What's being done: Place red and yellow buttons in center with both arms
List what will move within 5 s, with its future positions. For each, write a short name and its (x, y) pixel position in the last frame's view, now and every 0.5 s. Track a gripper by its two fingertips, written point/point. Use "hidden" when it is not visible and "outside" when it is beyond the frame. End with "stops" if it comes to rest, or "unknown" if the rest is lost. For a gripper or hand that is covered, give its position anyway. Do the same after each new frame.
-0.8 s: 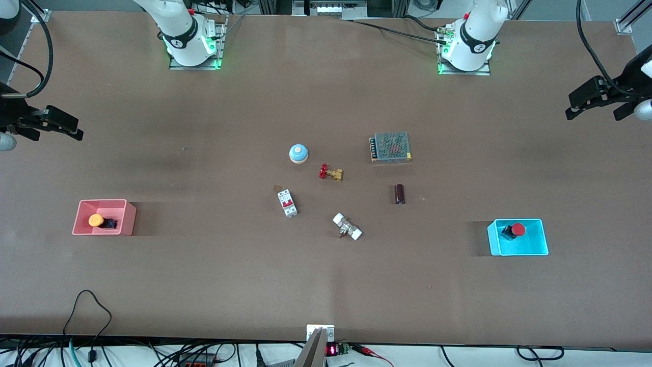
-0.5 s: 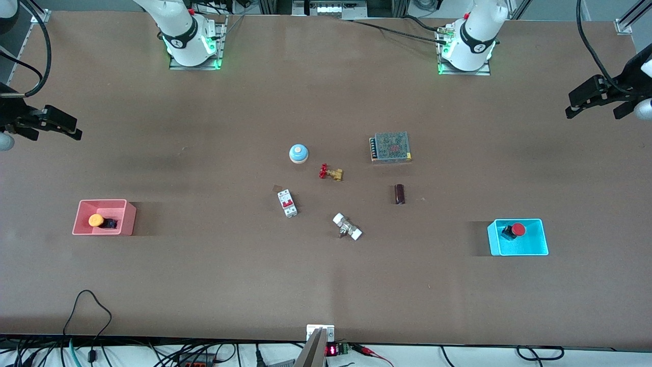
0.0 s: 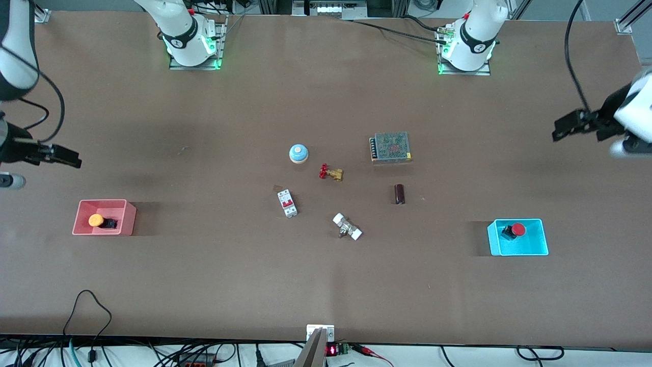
yellow push button: (102, 221) (102, 221) (102, 221) (102, 221) (102, 221) (102, 221) (102, 221) (102, 221) (100, 221) (84, 209) (135, 192)
red push button: (514, 231) (514, 231) (514, 231) (514, 231) (514, 231) (514, 231) (520, 237) (520, 234) (482, 228) (445, 226) (422, 226)
robot's left gripper: (554, 137)/(595, 137) (534, 191)/(569, 190) (514, 221)/(545, 219) (509, 231)/(537, 229) (507, 232)/(531, 230) (510, 232)/(523, 231) (518, 238)/(531, 237) (519, 233)/(534, 233) (480, 227)/(493, 225) (439, 225)/(452, 222) (417, 227)/(429, 224)
robot's right gripper: (41, 162)/(78, 165) (61, 198)/(95, 200) (75, 219)/(106, 218) (77, 226)/(107, 221) (82, 227)/(111, 220) (85, 227)/(114, 219) (90, 226)/(117, 218) (97, 224)/(114, 220) (97, 225)/(111, 222) (76, 213)/(91, 209) (129, 197)/(143, 195)

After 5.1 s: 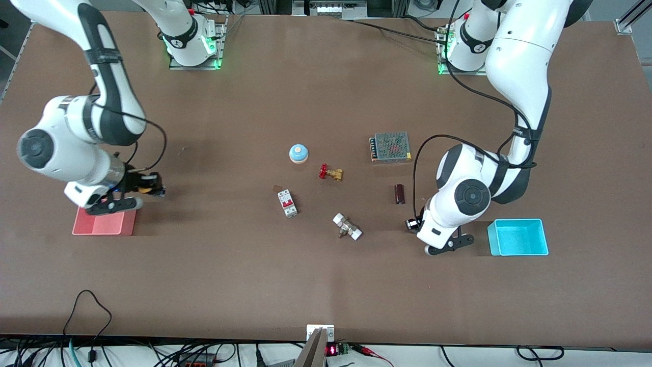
yellow push button: (153, 188) (179, 176) (190, 184) (198, 191) stops
robot's left gripper: (412, 226)/(424, 222) (409, 225)/(421, 221) (410, 232)/(437, 224) (456, 226)/(488, 219) (504, 202)/(541, 198) (534, 169)/(576, 169) (546, 158)/(588, 160) (546, 153)/(589, 155) stops
robot's right gripper: (146, 190)/(159, 188) (173, 177)/(186, 175) (186, 187)/(199, 186) (194, 193)/(206, 192) (194, 197)/(210, 195) (174, 203)/(204, 200) (115, 186)/(151, 186) (64, 179)/(101, 184) (30, 163)/(71, 166) (37, 146)/(78, 146) (34, 136)/(75, 136)

